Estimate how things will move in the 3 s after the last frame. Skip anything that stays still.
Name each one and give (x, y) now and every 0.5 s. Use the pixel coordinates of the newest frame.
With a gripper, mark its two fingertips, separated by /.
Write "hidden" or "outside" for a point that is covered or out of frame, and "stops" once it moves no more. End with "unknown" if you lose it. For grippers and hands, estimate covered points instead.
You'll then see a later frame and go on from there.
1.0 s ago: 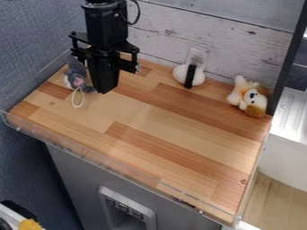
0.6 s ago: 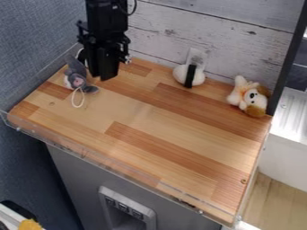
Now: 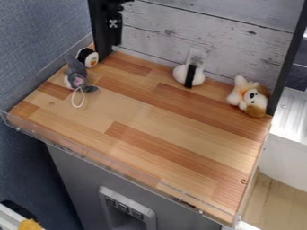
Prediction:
black robot gripper: (106, 38)/(115, 45) (89, 34)/(94, 41) (61, 49)/(74, 59) (70, 71)/(78, 80) (75, 76)/(82, 84) (78, 76)/(85, 84) (82, 76)/(89, 83)

